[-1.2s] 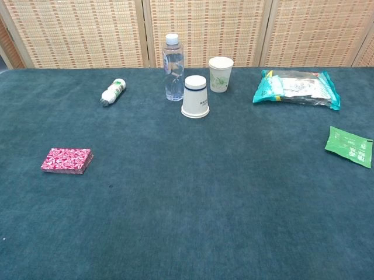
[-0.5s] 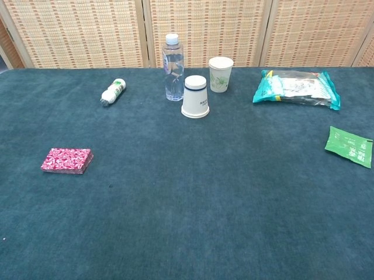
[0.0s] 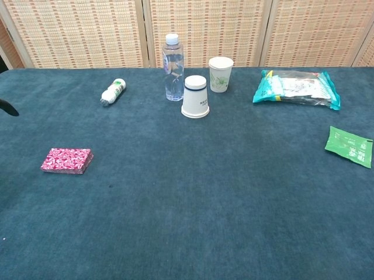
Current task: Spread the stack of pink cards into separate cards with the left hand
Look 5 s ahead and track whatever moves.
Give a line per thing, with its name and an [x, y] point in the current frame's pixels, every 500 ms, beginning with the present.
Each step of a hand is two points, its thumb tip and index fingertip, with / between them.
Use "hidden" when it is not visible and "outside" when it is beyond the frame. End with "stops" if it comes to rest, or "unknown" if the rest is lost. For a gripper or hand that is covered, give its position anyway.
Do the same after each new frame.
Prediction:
pink card stack: [67, 159] [67, 159] [67, 159] [67, 159] [67, 160] [65, 160] [47, 155] [20, 158] [10, 162] stops
left hand: [0, 146]/[18, 115] [31, 164]/[52, 133] [54, 173]/[68, 143] [61, 173]/[73, 147] [64, 172]/[74, 150] [64, 171]/[73, 149] [44, 168]/[55, 145] [14, 170]/[28, 147] [3, 175]/[20, 144] [15, 175]/[35, 136] [45, 173]/[64, 136]

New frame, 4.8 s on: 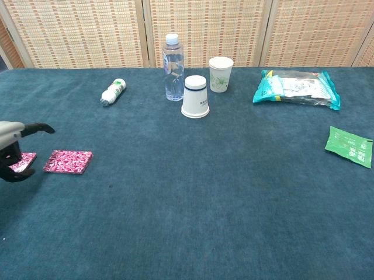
pink card stack: [68, 162] [68, 162] [68, 162] [68, 162] [68, 162] [67, 164] [58, 164] [38, 163] [6, 178] [1, 190] [2, 196]
left hand: [34, 170]/[54, 132] [61, 177]/[78, 142] [68, 178]/[81, 147] [69, 176]/[80, 150] [67, 175]/[77, 151] [65, 175]/[76, 154] [57, 177]/[68, 154] [37, 176]/[50, 152] outside outside outside

